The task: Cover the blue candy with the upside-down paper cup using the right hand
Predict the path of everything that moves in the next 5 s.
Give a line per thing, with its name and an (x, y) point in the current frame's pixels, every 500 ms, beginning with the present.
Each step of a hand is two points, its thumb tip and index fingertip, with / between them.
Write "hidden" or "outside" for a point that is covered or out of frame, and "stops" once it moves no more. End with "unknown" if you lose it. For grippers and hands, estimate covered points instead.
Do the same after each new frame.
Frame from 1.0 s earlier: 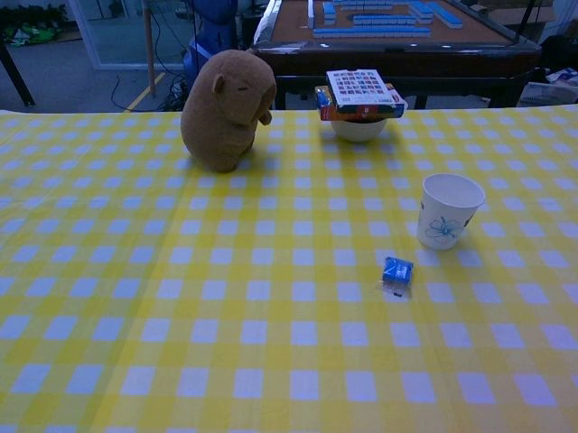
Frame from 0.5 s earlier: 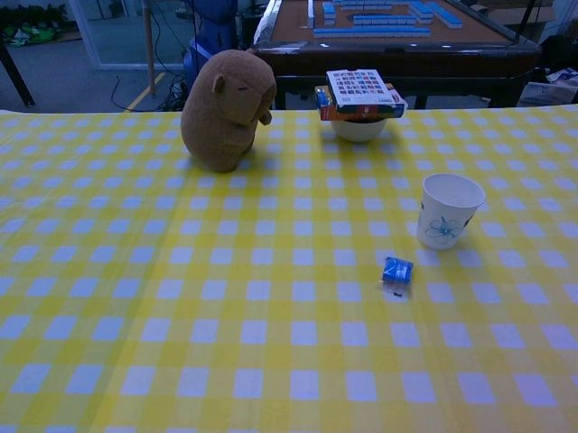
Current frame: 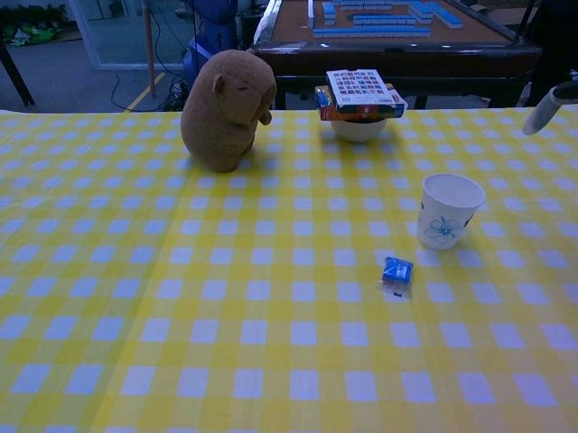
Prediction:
white floral paper cup: (448, 211) (448, 211) (448, 211) (452, 214) (468, 201) (492, 185) (517, 206) (523, 219) stops
robot hand: (576, 191)/(527, 131) (489, 204)/(441, 142) (471, 222)/(428, 164) (451, 229)/(427, 197) (462, 212)/(452, 180) (497, 189)/(488, 155) (531, 199)/(507, 159) (545, 201)/(515, 146) (540, 218)/(507, 172) (520, 233)/(491, 193) (510, 240)/(484, 204)

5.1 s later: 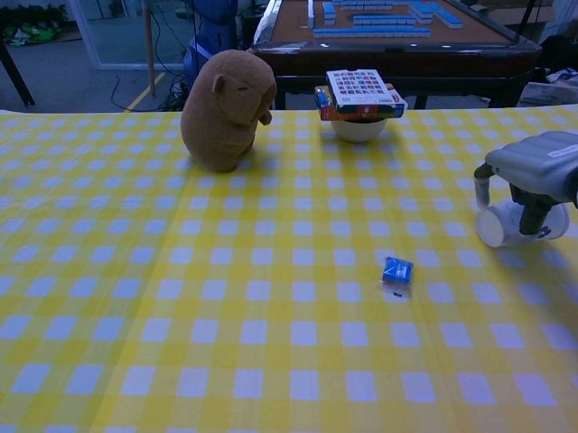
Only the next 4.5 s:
white floral paper cup: (523, 219) (518, 219) (470, 208) (437, 212) (417, 228) (396, 242) (391, 255) (397, 257) stops
robot hand: (508, 241)/(483, 207) (498, 241)/(481, 205) (453, 218)/(441, 179) (435, 212)/(424, 173) (425, 225)/(418, 187) (404, 238)/(396, 201) (396, 253)/(388, 215) (420, 254)/(395, 193) (455, 260)/(427, 196) outside

